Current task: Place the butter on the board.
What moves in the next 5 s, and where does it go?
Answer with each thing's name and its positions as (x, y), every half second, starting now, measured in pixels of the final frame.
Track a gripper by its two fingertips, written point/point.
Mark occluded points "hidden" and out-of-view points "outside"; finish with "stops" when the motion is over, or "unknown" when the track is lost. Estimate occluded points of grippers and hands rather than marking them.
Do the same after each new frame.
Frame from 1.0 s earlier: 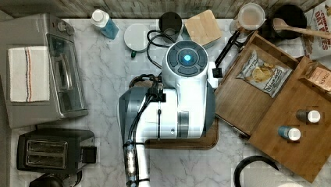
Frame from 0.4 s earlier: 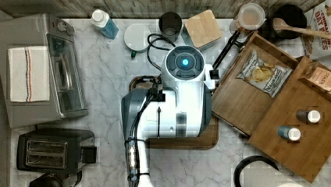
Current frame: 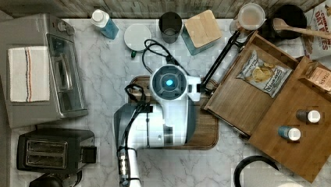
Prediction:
gripper: (168, 95)/(165, 91) (149, 120)/(145, 117) (153, 133)/(150, 131) (153, 130)/(150, 127) (149, 129)/(147, 126) (150, 129)/(145, 123) (152, 131)/(140, 115) stops

